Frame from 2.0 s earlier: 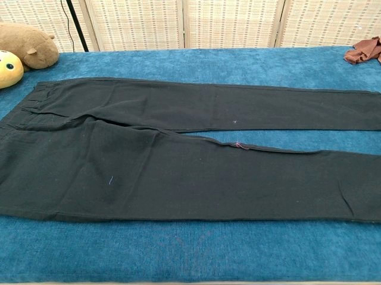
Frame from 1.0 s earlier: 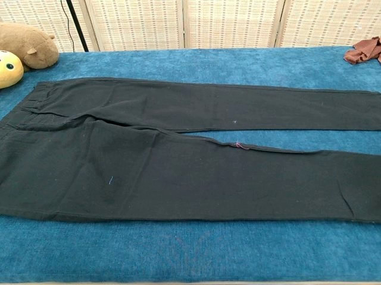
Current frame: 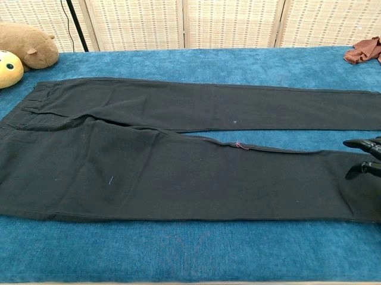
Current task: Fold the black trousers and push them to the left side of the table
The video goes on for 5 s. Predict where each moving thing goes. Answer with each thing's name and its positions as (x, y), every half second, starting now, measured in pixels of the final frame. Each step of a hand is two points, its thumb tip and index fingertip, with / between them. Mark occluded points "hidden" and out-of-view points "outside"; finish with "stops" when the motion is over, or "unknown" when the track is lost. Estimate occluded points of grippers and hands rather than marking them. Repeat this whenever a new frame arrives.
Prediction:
right robot hand: (377, 225)/(346, 178) (372, 219)/(344, 173) (371, 209)/(349, 175) (368, 200)/(362, 186) (367, 197)/(364, 187) (368, 193)/(366, 184) (370, 189)/(369, 181) (371, 188)/(370, 179) (371, 188)/(370, 179) (371, 189)/(370, 180) (372, 185)/(371, 176)

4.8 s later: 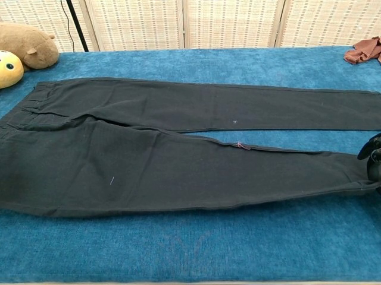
black trousers: (180, 147) (180, 140) (181, 131) (183, 120) (181, 108) (178, 102) (177, 101) (178, 104) (183, 106) (192, 109) (192, 109)
left robot hand: outside outside outside outside outside (15, 52)/(18, 44) (27, 46)/(30, 39) (32, 52)/(35, 46) (38, 65)/(43, 50) (35, 88)/(47, 40) (2, 124)/(29, 74)
right robot hand: (371, 189)/(370, 180) (373, 178)/(372, 169) (369, 158)/(368, 149) (353, 116)/(349, 107) (341, 84)/(337, 76) (338, 80)/(334, 73) (343, 88)/(336, 73) (361, 102)/(339, 56) (380, 89)/(360, 46) outside outside

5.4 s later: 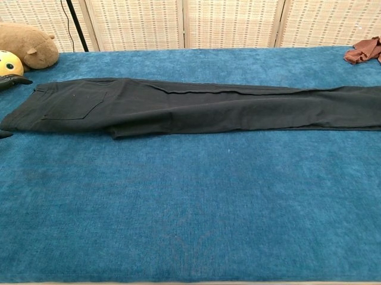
black trousers: (192, 109) (192, 109) (192, 109) (192, 107) (192, 107) (190, 107) (165, 109) (124, 113) (99, 108) (82, 99) (68, 90)
left robot hand: (12, 134)/(32, 83) (15, 133)/(32, 84) (23, 129)/(37, 82) (18, 113)/(35, 77) (18, 113)/(31, 103) (16, 106)/(25, 101) outside outside outside outside outside

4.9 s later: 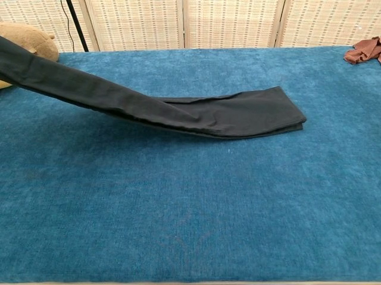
black trousers: (74, 89) (42, 91) (42, 110) (62, 107) (93, 98) (138, 107) (149, 113) (155, 120) stops
left robot hand: outside outside outside outside outside (165, 9)/(173, 4) (214, 24)/(221, 14) (210, 28)/(216, 0) (119, 60)/(136, 10) (57, 108)/(86, 46) (45, 140)/(79, 87)

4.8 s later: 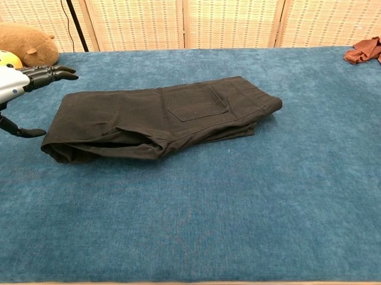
black trousers: (155, 120) (155, 120) (155, 120) (155, 120) (154, 121) (155, 121) (155, 121) (110, 126) (81, 145) (73, 143) (102, 126)
left robot hand: (46, 132)/(78, 77) (45, 151)/(81, 101) (51, 158)/(88, 114) (55, 156)/(87, 125) (55, 150)/(80, 131) (62, 142)/(78, 132) (67, 136)/(83, 128) (7, 134)/(24, 125) outside outside (80, 85)/(102, 68)

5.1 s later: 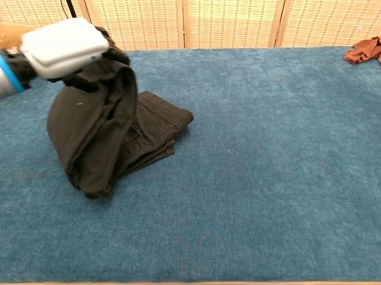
black trousers: (110, 127) (121, 135) (121, 135) (121, 135) (121, 135) (121, 135) (122, 136) (123, 136) (125, 135) (122, 121) (89, 66)
left robot hand: (106, 87)/(126, 72) (149, 107)/(186, 71) (96, 103)/(132, 53) (45, 148)/(83, 100) (61, 166)/(100, 123) (76, 161)/(113, 120) (81, 158)/(116, 120) (83, 155)/(115, 127) (95, 146)/(114, 132) (88, 119)/(105, 107) (52, 53)/(68, 40)

